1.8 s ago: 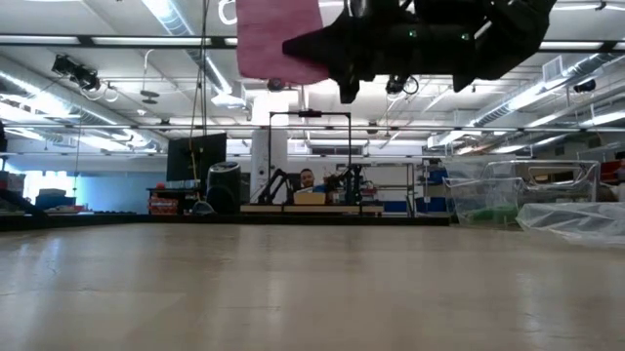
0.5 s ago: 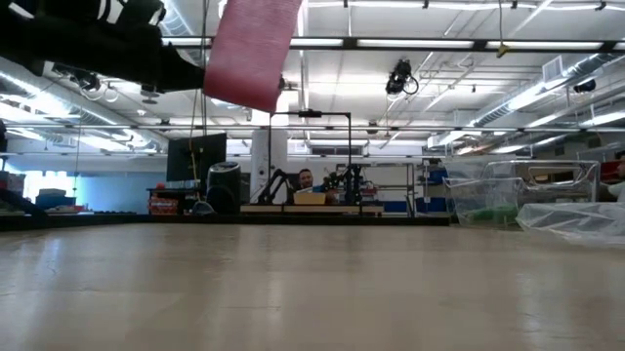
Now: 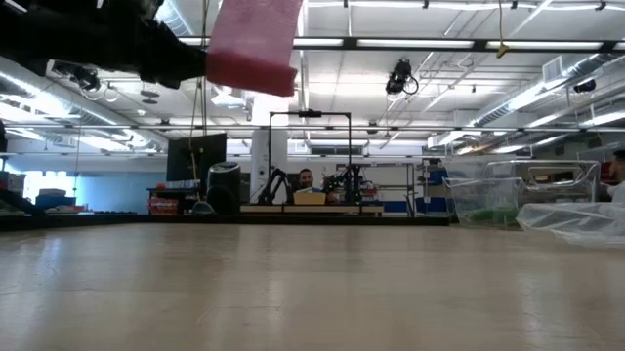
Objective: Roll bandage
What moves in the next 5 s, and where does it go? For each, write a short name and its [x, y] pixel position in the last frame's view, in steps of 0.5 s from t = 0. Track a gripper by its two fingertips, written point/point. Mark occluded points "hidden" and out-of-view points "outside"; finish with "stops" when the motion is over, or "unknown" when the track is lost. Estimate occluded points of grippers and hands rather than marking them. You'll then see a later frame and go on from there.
pink bandage: [255, 41] [276, 21] [295, 7] [279, 18] [266, 29] [268, 39] [272, 31] [273, 23] [273, 3] [288, 22] [300, 23]
robot's left gripper: [226, 65]/[225, 65] [247, 24]/[246, 23] outside [247, 2]/outside outside outside outside outside outside [259, 19]/[259, 18] [268, 11]/[267, 10]
robot's right gripper: outside outside outside [293, 20]/[305, 51] [328, 35]/[334, 57] [340, 31]/[335, 58] [289, 37]/[289, 62] [281, 49]/[281, 51] outside outside outside/[307, 8]

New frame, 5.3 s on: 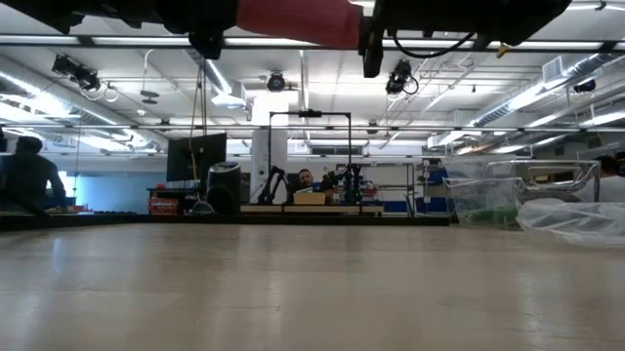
pink bandage: [299, 20] [292, 24] [287, 30] [287, 29] [286, 32] [285, 34] [285, 38] [286, 42] [293, 26] [296, 18] [293, 29]
robot's left gripper: [268, 5]/[267, 3] [258, 9]/[257, 7] [253, 18]/[252, 17] [254, 17]/[252, 16] [254, 16]/[252, 15] [253, 19]/[251, 18] [253, 25]/[251, 24] [252, 39]/[250, 39] [256, 17]/[255, 15] outside [258, 29]/[257, 28]
robot's right gripper: outside/[307, 15] outside/[311, 6] outside/[286, 21] [293, 2]/[290, 19] outside/[293, 11] [287, 9]/[284, 27] [284, 17]/[282, 23] outside [305, 10]/[305, 10] [299, 25]/[298, 32] [320, 24]/[320, 45]

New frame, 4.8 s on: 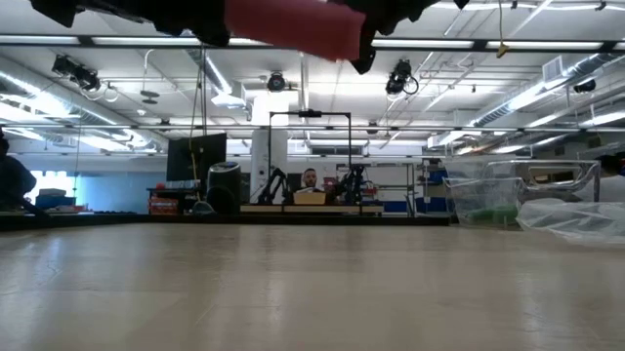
pink bandage: [294, 24] [292, 36] [290, 48] [286, 78] [279, 165] [278, 197] [277, 215] stops
robot's left gripper: [260, 10]/[258, 8] [260, 47]/[259, 48] [258, 49]/[256, 50] [259, 52]/[257, 50] [263, 158]/[264, 155] [251, 219]/[253, 215] [244, 219]/[242, 219] [252, 188]/[252, 188] [240, 198]/[239, 199] [215, 212]/[215, 212] [195, 222]/[195, 225]
robot's right gripper: [309, 28]/[307, 47] [301, 24]/[300, 32] [274, 71]/[274, 72] [316, 73]/[317, 79] [344, 98]/[345, 104] [348, 107]/[348, 113] [353, 113]/[353, 118] [361, 110]/[360, 115] [365, 113]/[364, 118] [365, 117]/[365, 121] [373, 133]/[373, 137]

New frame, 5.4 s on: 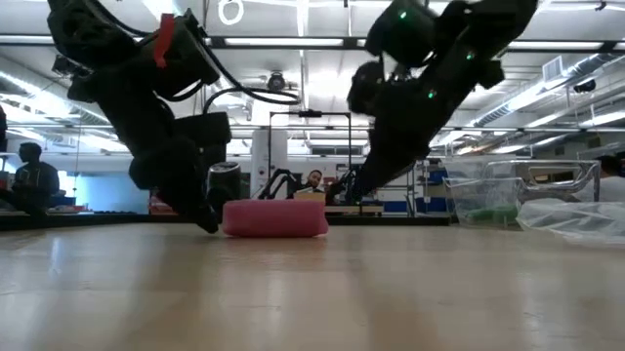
clear plastic zipper bag: [584, 222] [584, 222] [584, 222] [584, 222] [584, 222] [584, 222] [583, 222] [582, 221] [563, 182] [487, 115] [383, 92]
robot's left gripper: [214, 230]/[214, 230] [233, 228]/[233, 228] [234, 229]/[234, 229] [219, 210]/[219, 210] [220, 155]/[218, 156] [221, 130]/[215, 128] [224, 138]/[216, 135] [228, 131]/[220, 127] [248, 100]/[239, 92] outside outside
robot's right gripper: [352, 197]/[352, 197] [313, 219]/[313, 219] [328, 204]/[329, 204] [373, 156]/[372, 157] [535, 167]/[513, 164] outside outside outside outside outside outside

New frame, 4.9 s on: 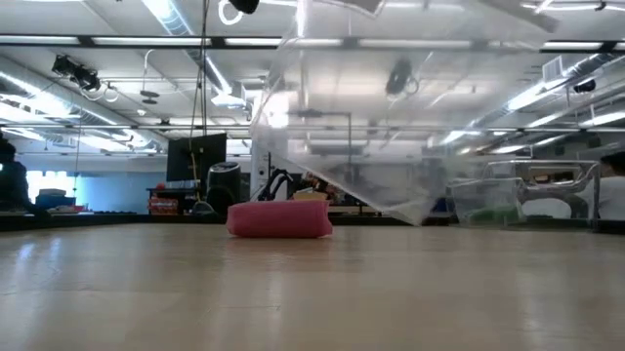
clear plastic zipper bag: [391, 93] [352, 90] [352, 87] [347, 85] [338, 85] [320, 79] [296, 63] [272, 47] [266, 55] [264, 63] [262, 66]
robot's left gripper: outside [308, 2]/outside outside outside outside outside outside outside outside [260, 13]/[260, 13] [269, 20]/[269, 20]
robot's right gripper: outside [400, 3]/[400, 3] [399, 4]/[399, 5] [397, 4]/[396, 4] outside outside outside outside outside [284, 10]/[284, 10] [277, 6]/[277, 7]

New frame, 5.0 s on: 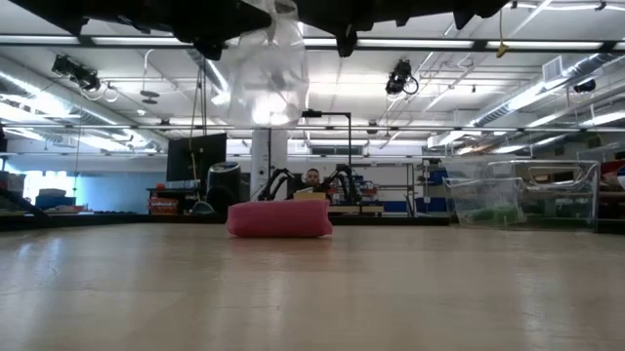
pink bandage: [279, 218] [279, 218] [279, 218] [279, 218] [279, 218] [279, 218] [275, 199] [307, 67] [310, 114] [307, 113] [296, 107]
clear plastic zipper bag: [262, 66] [260, 96] [251, 109] [242, 123] [237, 132] [234, 138] [229, 148] [228, 160] [232, 158] [226, 155] [217, 146]
robot's left gripper: [269, 20]/[269, 20] [258, 52]/[258, 52] [237, 81]/[237, 81] [228, 86]/[228, 86] [222, 89]/[222, 89] [220, 93]/[220, 93] [218, 99]/[218, 99] [224, 121]/[224, 121] [234, 114]/[234, 114] [241, 103]/[241, 103] [241, 103]/[241, 103]
robot's right gripper: [277, 6]/[277, 7] [287, 49]/[288, 52] [303, 47]/[307, 60] [316, 79]/[323, 91] [290, 184]/[299, 182] [294, 220]/[302, 214] [290, 189]/[292, 189] [319, 60]/[322, 62] [319, 109]/[322, 107] [317, 107]/[320, 105] [309, 101]/[310, 101]

